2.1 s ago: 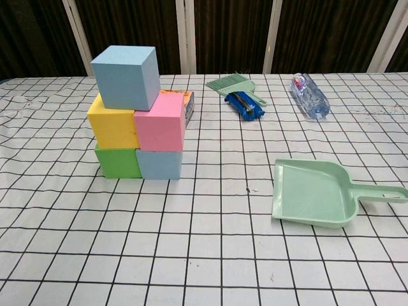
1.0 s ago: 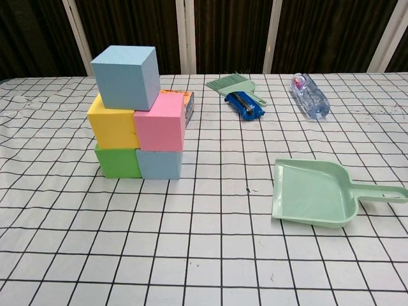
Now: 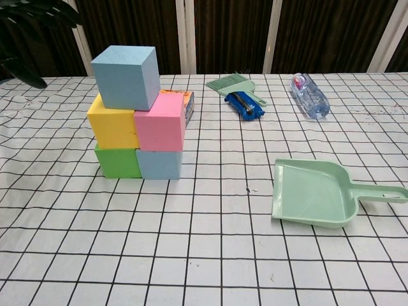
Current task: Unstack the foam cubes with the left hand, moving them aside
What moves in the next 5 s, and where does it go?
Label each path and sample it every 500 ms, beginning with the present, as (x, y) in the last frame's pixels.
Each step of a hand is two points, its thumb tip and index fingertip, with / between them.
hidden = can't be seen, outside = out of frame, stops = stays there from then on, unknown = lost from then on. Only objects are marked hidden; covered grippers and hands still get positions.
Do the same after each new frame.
light blue foam cube: (127, 78) (127, 78) (128, 76) (134, 75) (139, 84) (126, 116) (113, 94) (82, 41) (62, 14) hidden hidden
yellow foam cube: (117, 119) (117, 119) (117, 119) (117, 119) (117, 119) (117, 118) (120, 109) (131, 97) stops
pink foam cube: (161, 121) (161, 121) (161, 121) (161, 121) (161, 121) (161, 120) (164, 112) (173, 99) (178, 99) stops
green foam cube: (121, 153) (121, 153) (121, 153) (121, 153) (121, 153) (121, 152) (122, 144) (125, 129) stops
light blue foam cube: (161, 154) (161, 154) (161, 154) (161, 154) (161, 154) (161, 154) (161, 146) (163, 131) stops
five-fingered robot hand: (45, 86)/(82, 22) (98, 95)/(130, 32) (120, 94)/(145, 39) (131, 86)/(152, 36) (133, 97)/(162, 44) (119, 129)/(155, 77) (108, 110)/(139, 61) (77, 61)/(104, 19) (56, 34)/(80, 0) outside outside

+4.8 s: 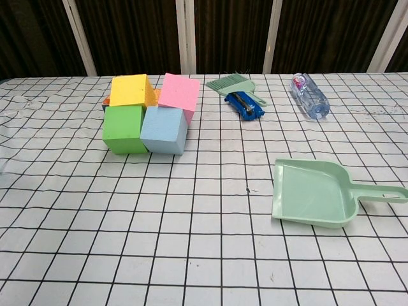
yellow foam cube: (133, 97) (133, 97) (133, 97) (133, 97) (133, 96) (134, 97) (156, 115) (166, 104) (97, 58) (79, 104) (58, 124)
pink foam cube: (178, 99) (178, 99) (178, 99) (178, 99) (178, 99) (175, 99) (208, 112) (216, 115) stops
green foam cube: (126, 129) (126, 129) (126, 129) (126, 129) (126, 130) (128, 133) (132, 157) (142, 164) stops
light blue foam cube: (164, 130) (164, 130) (164, 130) (164, 130) (164, 130) (164, 131) (192, 151) (215, 172) (219, 176) stops
five-fingered robot hand: outside outside (65, 120)/(85, 57) (129, 111)/(145, 50) (136, 107)/(154, 56) (144, 106)/(160, 65) (164, 112)/(175, 76) (168, 91)/(184, 53) (102, 61)/(101, 9) (93, 99)/(114, 41) outside

